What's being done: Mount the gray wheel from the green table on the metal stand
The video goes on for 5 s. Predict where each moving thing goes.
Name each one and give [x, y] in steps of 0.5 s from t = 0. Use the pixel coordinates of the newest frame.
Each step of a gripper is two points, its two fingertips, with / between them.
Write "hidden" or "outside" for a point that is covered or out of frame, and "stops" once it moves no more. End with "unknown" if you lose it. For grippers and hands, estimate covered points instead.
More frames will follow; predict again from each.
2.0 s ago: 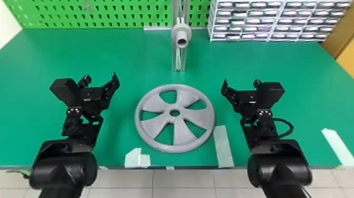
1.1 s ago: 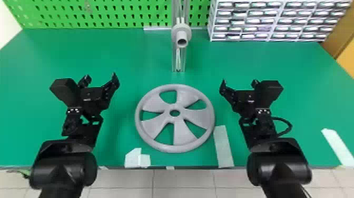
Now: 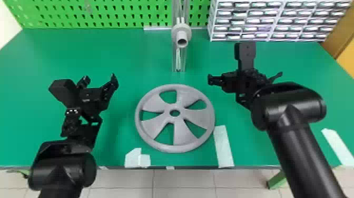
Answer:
robot's left gripper: [88, 74]/[113, 72] [88, 74]/[113, 73] [88, 75]/[113, 73] [89, 74]/[113, 73] [90, 72]/[115, 71] [90, 72]/[115, 71] [90, 72]/[115, 71] [91, 72]/[115, 71] [92, 70]/[117, 69] stops
robot's right gripper: [211, 74]/[237, 69] [206, 74]/[230, 66] [205, 73]/[229, 64] [205, 75]/[228, 67] [203, 81]/[226, 74] [199, 85]/[220, 78] [198, 89]/[219, 82] [200, 92]/[219, 86] [202, 94]/[221, 87] [200, 94]/[219, 87] [197, 97]/[215, 89]

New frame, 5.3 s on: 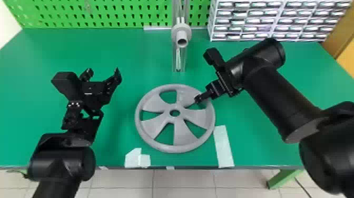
gray five-spoke wheel: [175, 117] [175, 117] [176, 117] [178, 118] [173, 115] [172, 113] [177, 112] [180, 110] [181, 106] [181, 99] [181, 90]
robot's left gripper: [92, 67]/[117, 66] [92, 66]/[117, 66] [92, 66]/[117, 66] [92, 67]/[117, 66] [91, 67]/[116, 66] [90, 66]/[114, 65] [87, 66]/[112, 65] [85, 67]/[110, 65] stops
robot's right gripper: [196, 101]/[214, 93] [197, 103]/[209, 97] [201, 102]/[206, 99] [202, 99]/[205, 98] [196, 94]/[199, 92] [199, 94]/[201, 93] [208, 96]/[210, 95] [213, 94]/[216, 93] [214, 89]/[217, 88] [215, 81]/[218, 80] [217, 72]/[220, 71]

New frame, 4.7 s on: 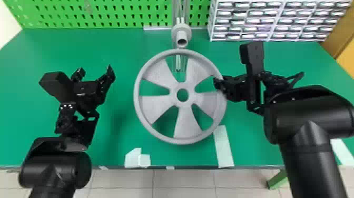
gray five-spoke wheel: [180, 96] [181, 86] [183, 77] [181, 70] [178, 65] [175, 61] [174, 58] [174, 55] [173, 56] stops
robot's left gripper: [83, 66]/[109, 64] [85, 72]/[111, 69] [91, 76]/[117, 73] [101, 82]/[125, 79] [119, 88]/[140, 86] [127, 89]/[146, 86] [126, 88]/[143, 84] [123, 82]/[139, 77] [126, 76]/[142, 71] [133, 76]/[147, 72] [137, 72]/[143, 70]
robot's right gripper: [215, 78]/[218, 77] [219, 68]/[222, 66] [223, 60]/[227, 59] [228, 59]/[232, 58] [221, 64]/[225, 64] [219, 62]/[223, 62] [220, 60]/[224, 61] [219, 61]/[223, 61] [219, 62]/[222, 62] stops

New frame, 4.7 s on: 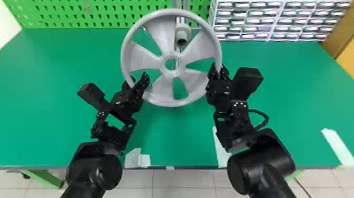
gray five-spoke wheel: [171, 59] [172, 57] [174, 53] [179, 48] [183, 45] [184, 43] [184, 41] stops
robot's left gripper: [134, 74]/[147, 71] [136, 70]/[140, 69] [137, 64]/[141, 63] [143, 57]/[147, 57] [147, 52]/[151, 52] [145, 49]/[149, 50] [143, 45]/[148, 45] [142, 43]/[146, 43] stops
robot's right gripper: [217, 61]/[220, 62] [217, 61]/[221, 61] [219, 58]/[223, 58] [225, 52]/[229, 52] [228, 49]/[232, 50] [230, 48]/[234, 48] [228, 45]/[232, 45] [227, 42]/[231, 42] [230, 39]/[234, 39] stops

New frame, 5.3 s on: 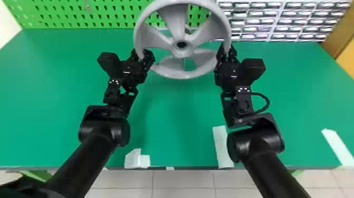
robot's right gripper: [232, 40]/[235, 40] [231, 38]/[235, 39] [231, 39]/[235, 40] [232, 39]/[235, 40] [229, 41]/[233, 41] [229, 41]/[233, 41] [229, 39]/[233, 39] [227, 40]/[231, 40] [226, 40]/[229, 40] stops

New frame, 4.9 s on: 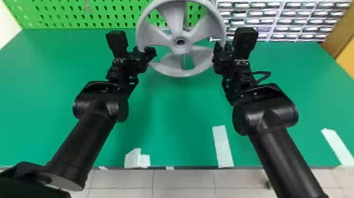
robot's left gripper: [142, 42]/[145, 42] [141, 41]/[145, 41] [139, 41]/[143, 41] [138, 41]/[141, 41] [138, 40]/[142, 40] [136, 39]/[146, 39] [126, 40]/[144, 38] [125, 41]/[149, 39] [127, 43]/[153, 41] [129, 42]/[155, 41] [130, 43]/[155, 41]
robot's right gripper: [224, 39]/[227, 39] [224, 38]/[227, 38] [224, 39]/[227, 39] [223, 41]/[227, 41] [222, 42]/[226, 42] [221, 43]/[227, 43] [218, 43]/[229, 43] [216, 44]/[230, 44] [215, 44]/[232, 45] stops

